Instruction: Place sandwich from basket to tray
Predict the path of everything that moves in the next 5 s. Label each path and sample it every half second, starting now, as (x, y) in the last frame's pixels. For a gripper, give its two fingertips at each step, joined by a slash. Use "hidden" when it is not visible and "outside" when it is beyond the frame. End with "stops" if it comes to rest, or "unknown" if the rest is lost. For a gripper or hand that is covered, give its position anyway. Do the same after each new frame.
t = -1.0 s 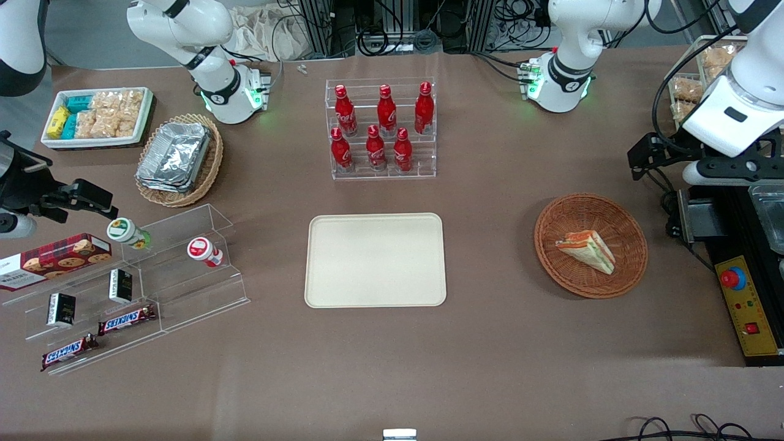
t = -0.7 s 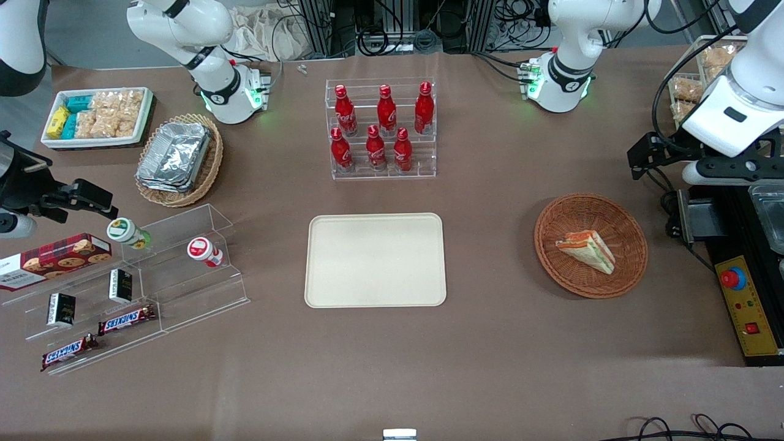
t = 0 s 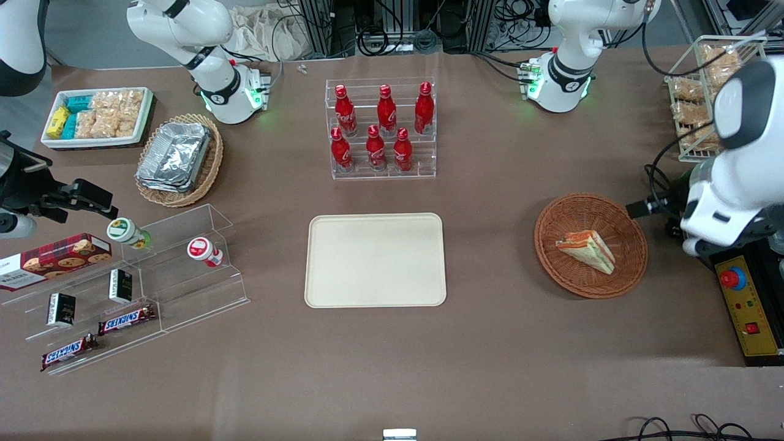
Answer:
wrapped triangular sandwich: (588, 250) (588, 250) (588, 250) (591, 247) (581, 240) (523, 228) (452, 245) (429, 252) stops
gripper: (632, 214)/(673, 199) (600, 251)/(628, 226) (584, 256)/(602, 230) (582, 255)/(592, 237) (587, 240)/(593, 231) (514, 215)/(521, 212) (437, 228)/(444, 228) (424, 241)/(430, 242) (413, 250)/(439, 253) (433, 226)/(473, 229) (525, 208)/(571, 210)

